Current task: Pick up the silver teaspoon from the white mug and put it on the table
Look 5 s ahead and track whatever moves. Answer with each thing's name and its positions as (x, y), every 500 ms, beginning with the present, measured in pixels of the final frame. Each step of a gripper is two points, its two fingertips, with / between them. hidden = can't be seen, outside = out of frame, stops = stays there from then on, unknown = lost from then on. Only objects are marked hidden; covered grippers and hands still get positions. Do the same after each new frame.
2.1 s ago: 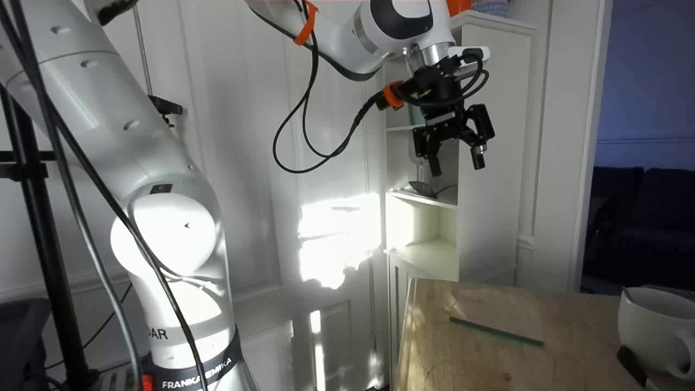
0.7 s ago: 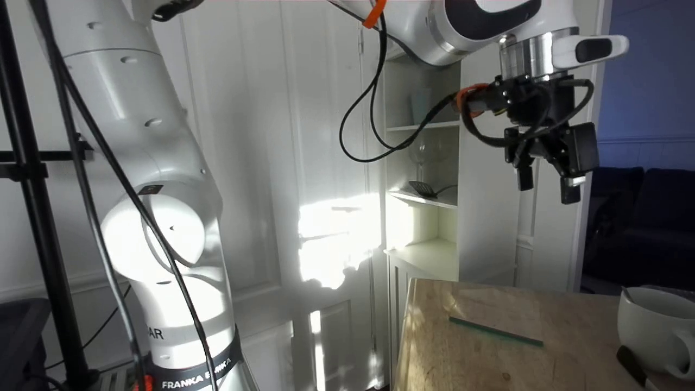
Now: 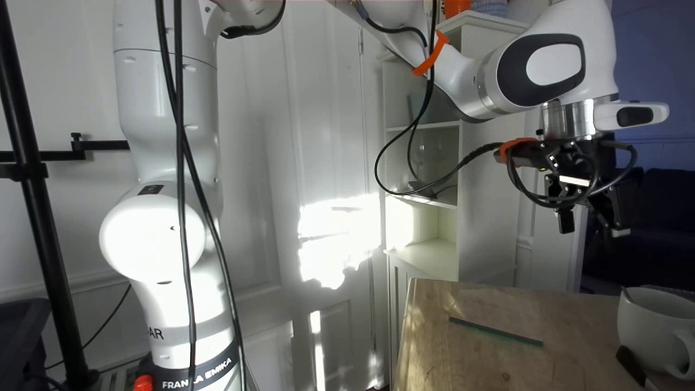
silver teaspoon: (641, 318) (641, 318) (641, 318) (641, 318) (641, 318) (641, 318) (641, 318) (642, 318) (646, 311) (644, 289) (631, 262)
gripper: (615, 250)/(570, 233) (615, 251)/(570, 234) (629, 268)/(582, 246) (651, 289)/(600, 263) (655, 301)/(614, 278) (648, 303)/(615, 285) (641, 306)/(614, 291) (631, 303)/(623, 298) (638, 294)/(632, 291) (630, 270)/(625, 267) (617, 242)/(613, 239)

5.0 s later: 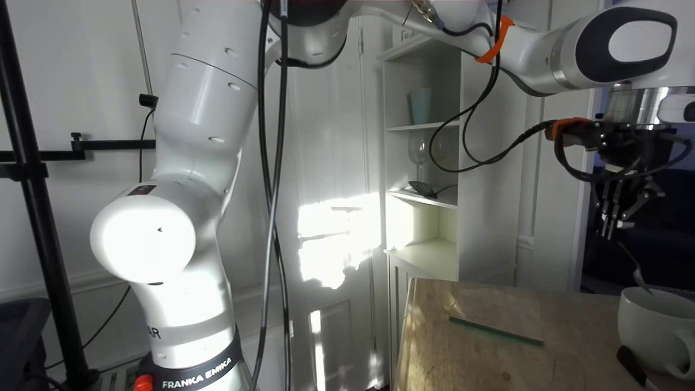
silver teaspoon: (631, 262) (606, 256) (591, 257) (591, 268) (599, 279) (602, 288) (603, 297) (605, 307) (603, 316) stops
gripper: (617, 242)/(613, 239) (595, 233)/(590, 231) (563, 247)/(559, 246) (574, 261)/(569, 259) (576, 263)/(571, 262) (576, 274)/(571, 272) (584, 292)/(579, 290) (586, 303)/(582, 302) (593, 309)/(574, 302) (581, 308)/(546, 294) (552, 262)/(518, 250)

